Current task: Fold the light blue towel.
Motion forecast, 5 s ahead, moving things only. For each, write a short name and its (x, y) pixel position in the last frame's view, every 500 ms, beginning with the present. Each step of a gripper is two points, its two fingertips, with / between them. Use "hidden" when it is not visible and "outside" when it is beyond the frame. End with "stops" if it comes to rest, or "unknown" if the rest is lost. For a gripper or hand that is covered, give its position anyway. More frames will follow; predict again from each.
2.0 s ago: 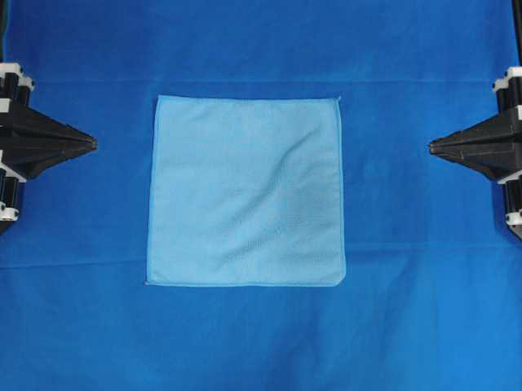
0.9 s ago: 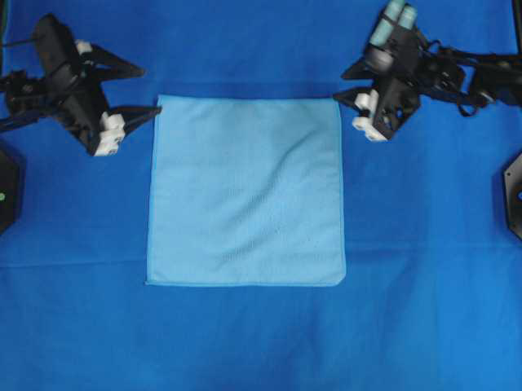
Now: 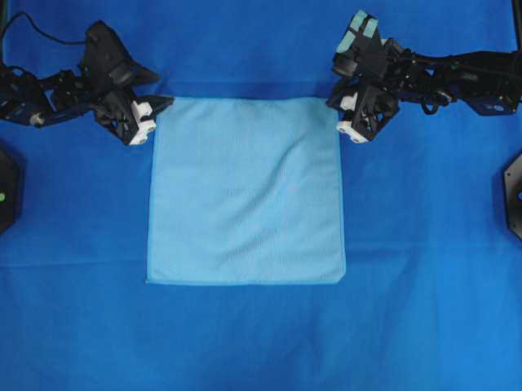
light blue towel: (246, 191) (246, 192) (247, 183) (246, 200) (246, 217) (244, 231) (244, 231) (244, 231) (245, 231) (245, 231) (246, 225)
robot's left gripper: (157, 81)/(172, 106) (167, 102)/(169, 107) (162, 84)/(164, 89) (163, 127)/(165, 133) (159, 210)/(159, 216) (154, 271)/(154, 277) (161, 264)/(160, 272) (164, 231)/(159, 274) (169, 174)/(170, 215) (167, 172)/(170, 206) (165, 192)/(166, 198)
robot's right gripper: (326, 107)/(339, 82) (330, 103)/(336, 91) (332, 91)/(338, 78) (327, 127)/(332, 113) (330, 214)/(332, 199) (335, 263)/(336, 247) (332, 265)/(334, 247) (328, 268)/(331, 222) (328, 212)/(337, 170) (328, 207)/(339, 168) (333, 197)/(336, 183)

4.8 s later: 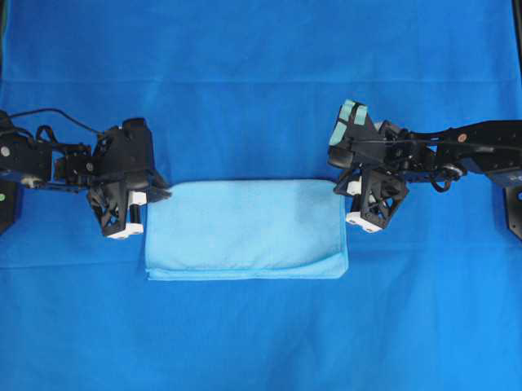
light blue towel: (245, 230) (247, 218) (249, 199) (260, 179) (278, 170) (293, 157) (321, 151) (365, 161) (329, 179) (312, 178) (301, 180)
robot's left gripper: (165, 188)/(166, 197) (165, 190)/(166, 197) (166, 176)/(166, 184) (170, 182)/(170, 190) (238, 241)/(236, 250) (291, 262)/(289, 271) (334, 262)/(332, 271) (376, 271)/(374, 279) (306, 260)/(305, 268) (292, 261)/(292, 269) (293, 239)/(285, 294)
robot's right gripper: (332, 197)/(337, 179) (332, 195)/(336, 181) (346, 186)/(349, 170) (349, 170)/(351, 153) (339, 75)/(346, 60) (292, 44)/(299, 28) (333, 43)/(341, 27) (373, 60)/(381, 44) (307, 65)/(314, 51) (288, 73)/(294, 59) (277, 95)/(293, 51)

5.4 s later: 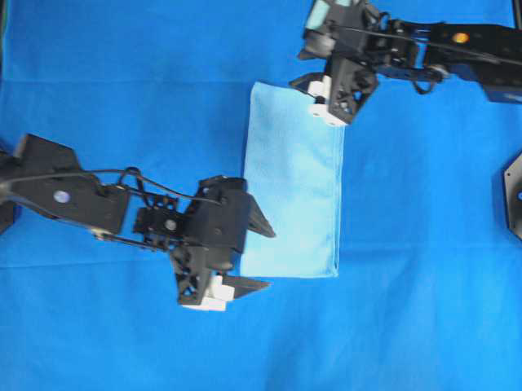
light blue towel: (292, 182) (292, 182) (292, 182) (292, 182) (292, 182) (292, 182) (292, 181) (292, 169) (291, 158) (292, 155) (293, 174)
robot's left gripper: (276, 231)/(268, 291) (241, 199)/(233, 261) (193, 153)/(188, 214) (200, 145)/(197, 205) (229, 76)/(242, 129) (245, 59)/(263, 102) (253, 69)/(267, 97) (258, 87)/(260, 93) (257, 56)/(260, 62) (258, 59)/(260, 65) (260, 117)/(261, 124)
robot's right gripper: (284, 92)/(299, 46) (351, 141)/(360, 87) (389, 176)/(394, 123) (383, 171)/(389, 119) (350, 118)/(367, 74) (329, 110)/(347, 71) (327, 105)/(344, 73) (332, 98)/(339, 84) (332, 72)/(339, 58) (337, 70)/(345, 56) (347, 131)/(351, 114)

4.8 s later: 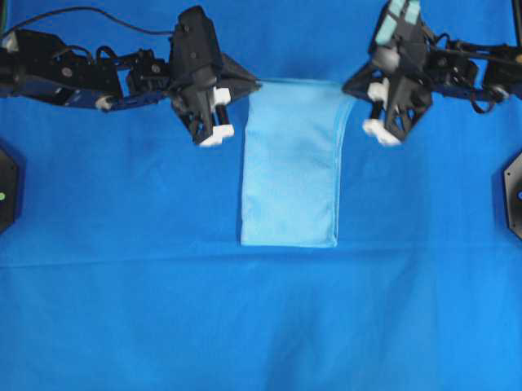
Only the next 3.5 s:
light blue towel: (293, 161) (293, 192) (292, 197) stops
robot's left gripper: (260, 82)/(262, 90) (256, 166)/(256, 174) (243, 202)/(243, 209) (244, 218)/(243, 225) (242, 200)/(238, 248) (238, 186)/(232, 239) (178, 157)/(168, 220) (86, 138)/(75, 202)
robot's right gripper: (342, 98)/(348, 81) (353, 176)/(356, 158) (341, 217)/(344, 200) (338, 229)/(341, 212) (334, 263)/(337, 220) (347, 255)/(347, 206) (396, 213)/(392, 156) (461, 179)/(462, 122)

